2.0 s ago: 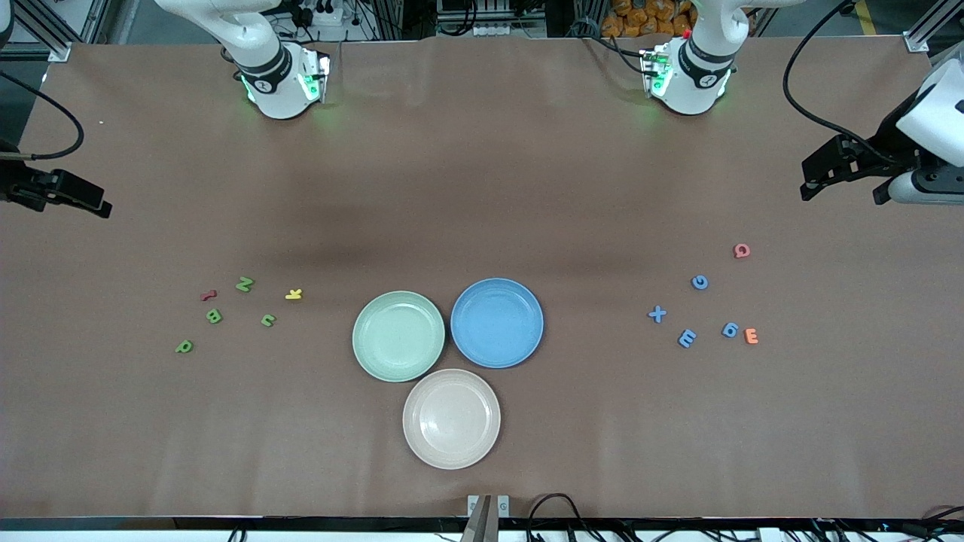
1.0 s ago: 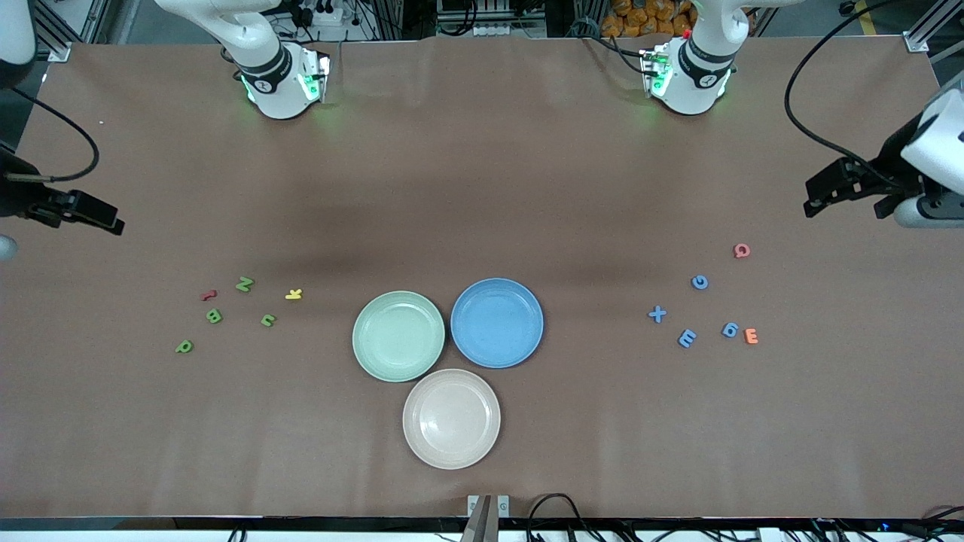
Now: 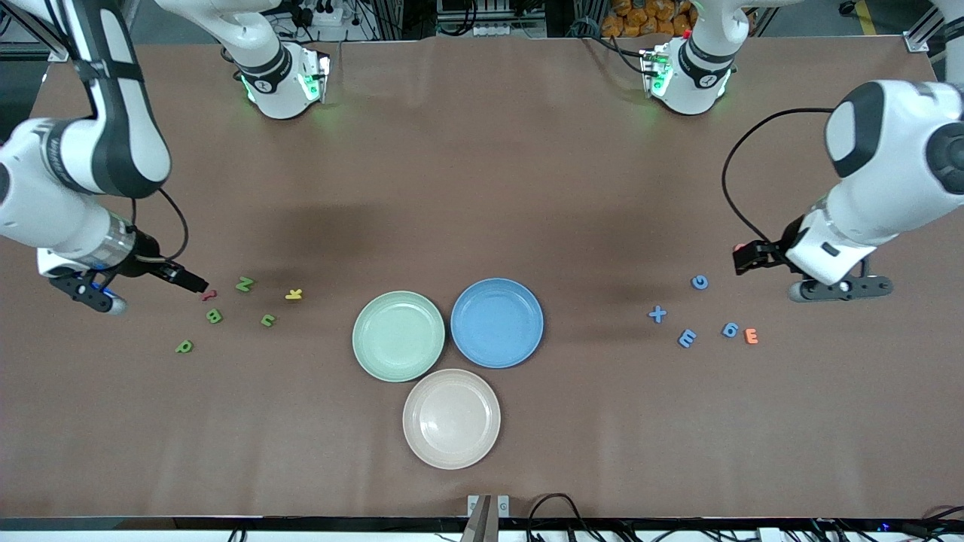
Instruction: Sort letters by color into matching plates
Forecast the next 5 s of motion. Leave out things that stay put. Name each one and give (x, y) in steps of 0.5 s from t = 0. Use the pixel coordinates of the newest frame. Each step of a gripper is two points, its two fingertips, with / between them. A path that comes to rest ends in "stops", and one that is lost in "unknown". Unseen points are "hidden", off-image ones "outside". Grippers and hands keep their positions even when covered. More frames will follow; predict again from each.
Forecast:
blue letter G: (699, 282) (699, 282) (699, 282) (699, 282) (699, 282) (699, 282) (699, 282) (695, 284) (681, 292) (660, 297) (611, 291)
robot's left gripper: (739, 271)/(788, 268) (700, 274)/(743, 269) (682, 274)/(720, 266) (687, 275)/(724, 268) (684, 282)/(721, 275) (682, 285)/(718, 277) (688, 286)/(709, 281) (692, 286)/(706, 283) (693, 295)/(706, 292) (650, 300)/(664, 296) (602, 293)/(616, 289)
robot's right gripper: (169, 269)/(204, 287) (196, 285)/(228, 303) (210, 291)/(240, 308) (218, 283)/(248, 300) (225, 278)/(254, 294) (239, 281)/(256, 290) (242, 282)/(254, 288) (247, 285)/(261, 286) (275, 299)/(290, 295) (334, 305)/(348, 298) (372, 316)/(385, 308)

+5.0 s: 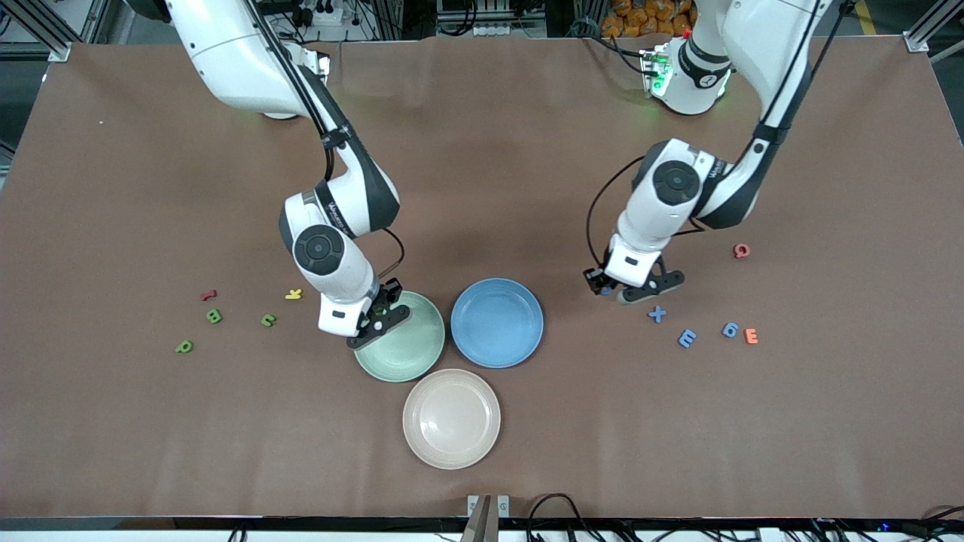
blue letter G: (607, 291) hidden hidden hidden (496, 298) stops
robot's left gripper: (597, 292)/(610, 287) (550, 292)/(562, 286) (510, 301)/(521, 294) (502, 306)/(523, 291) (541, 312)/(576, 296) (590, 319)/(627, 305) (647, 327)/(680, 307) (647, 322)/(674, 296) (643, 322)/(668, 295) stops
robot's right gripper: (373, 317)/(386, 309) (361, 328)/(394, 309) (300, 339)/(342, 322) (245, 342)/(289, 333) (226, 331)/(266, 338) (229, 321)/(260, 342) (238, 313)/(264, 336) (252, 310)/(277, 332) (264, 317)/(272, 323) (272, 316)/(282, 320) (281, 326)/(293, 325)

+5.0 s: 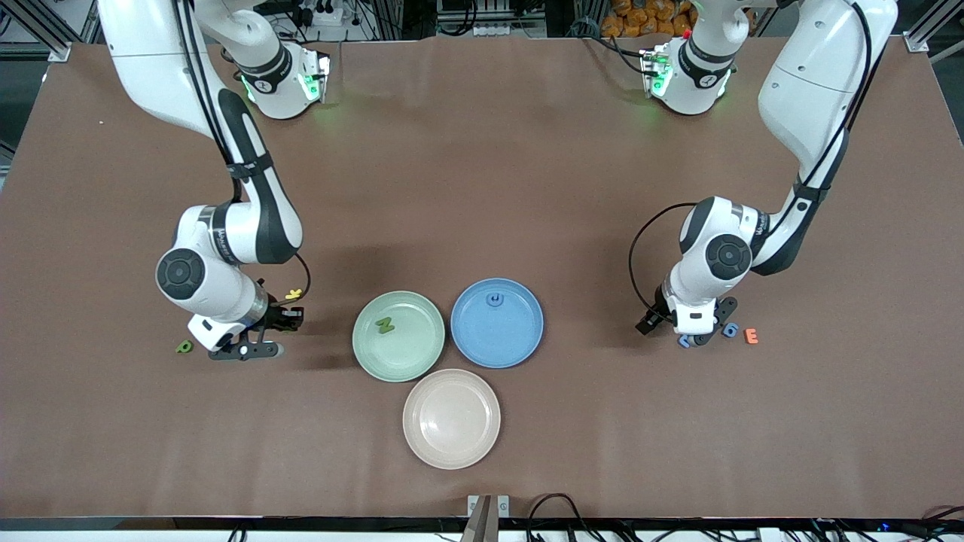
robot's left gripper: (642, 327)/(663, 302) (650, 323)/(659, 313) (648, 326)/(657, 316) (630, 329)/(640, 318) (603, 323)/(613, 311) (570, 313)/(580, 302) (537, 304)/(546, 292) (521, 311)/(529, 298) (511, 322)/(528, 296) (551, 331)/(577, 301) (601, 330)/(634, 307)
robot's right gripper: (283, 326)/(295, 326) (332, 323)/(344, 320) (370, 312)/(381, 307) (366, 317)/(391, 306) (341, 327)/(381, 311) (273, 345)/(315, 328) (223, 350)/(260, 323) (189, 335)/(221, 305) (180, 333)/(212, 304) (191, 335)/(222, 306) (191, 336)/(223, 308)

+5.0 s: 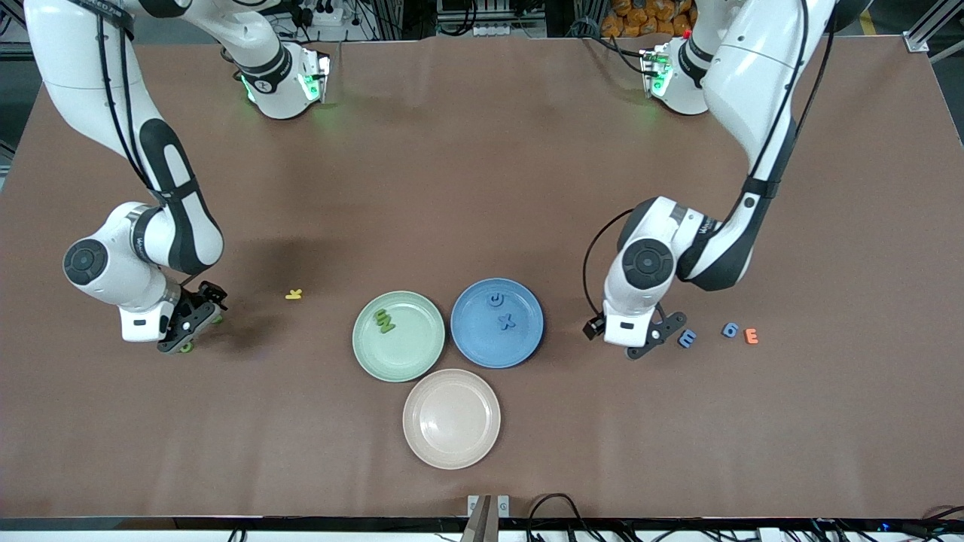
green letter B: (214, 316) (214, 316) (217, 318) (219, 322) (220, 324) hidden hidden hidden (393, 328) stops
robot's left gripper: (597, 331)/(630, 307) (646, 325)/(682, 305) (681, 322)/(721, 311) (696, 321)/(740, 321) (708, 321)/(751, 328) (723, 326)/(763, 341) (715, 325)/(755, 341) (704, 323)/(742, 337) (704, 321)/(741, 336) (711, 320)/(748, 337) (712, 321)/(745, 336)
robot's right gripper: (191, 336)/(222, 308) (192, 335)/(223, 307) (201, 331)/(220, 314) (206, 328)/(215, 320) (217, 327)/(226, 319) (243, 330)/(255, 324) (297, 327)/(309, 324) (358, 321)/(369, 322) (382, 323)/(395, 326) (363, 318)/(398, 326) (297, 340)/(337, 347)

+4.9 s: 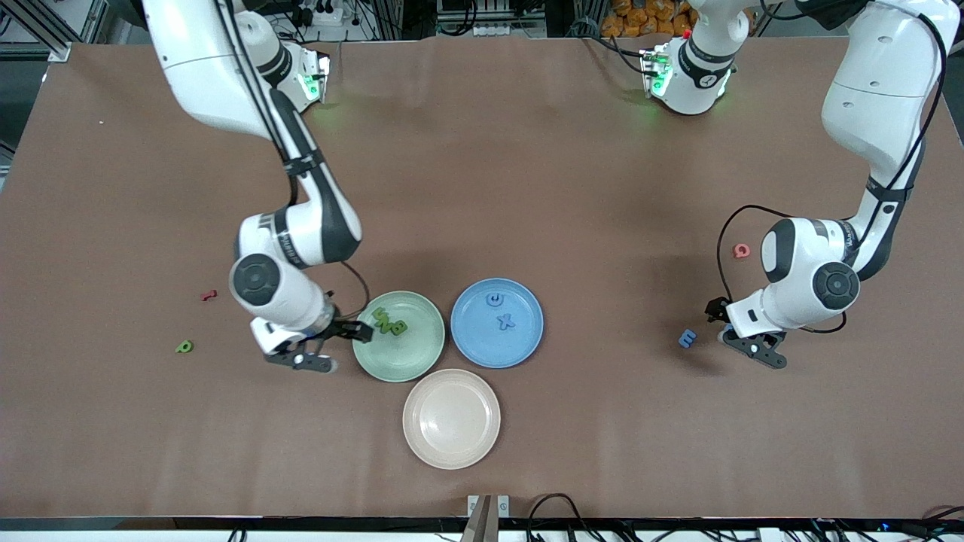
blue lowercase letter g: (729, 330) (726, 331) (726, 331) hidden hidden hidden hidden hidden hidden (511, 300) (509, 302)
robot's left gripper: (711, 320)/(747, 337) (718, 327)/(733, 333) (718, 328)/(731, 333) (704, 331)/(716, 334) (677, 330)/(689, 331) (626, 317)/(638, 317) (585, 311)/(597, 309) (548, 295)/(559, 292) (531, 295)/(542, 292) (513, 290)/(524, 287) (501, 295)/(528, 285)
robot's right gripper: (321, 332)/(361, 339) (240, 351)/(279, 360) (169, 351)/(206, 365) (129, 343)/(161, 362) (138, 346)/(169, 365) (152, 352)/(181, 371) (160, 350)/(189, 369) (167, 347)/(192, 363) (174, 343)/(198, 359) (177, 343)/(196, 355) (181, 346)/(190, 351)

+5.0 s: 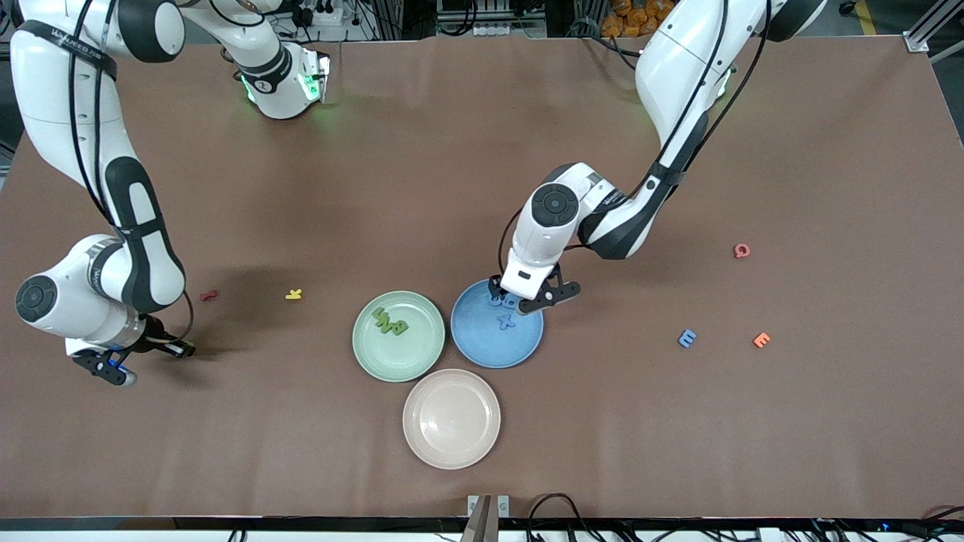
rounded green letter: (184, 346) hidden hidden hidden hidden hidden hidden hidden (374, 346) stops
robot's left gripper: (501, 296)/(531, 286) (523, 310)/(561, 300) (568, 322)/(608, 314) (621, 331)/(662, 326) (652, 329)/(694, 332) (660, 322)/(700, 340) (657, 322)/(691, 348) (659, 326)/(692, 352) (679, 330)/(713, 355) stops
robot's right gripper: (181, 346)/(190, 351) (189, 349)/(199, 352) (199, 362)/(211, 363) (246, 368)/(258, 366) (305, 360)/(318, 357) (355, 345)/(367, 340) (374, 337)/(387, 330) (361, 343)/(397, 323) (309, 357)/(348, 335) (224, 371)/(265, 348) (154, 367)/(199, 346)

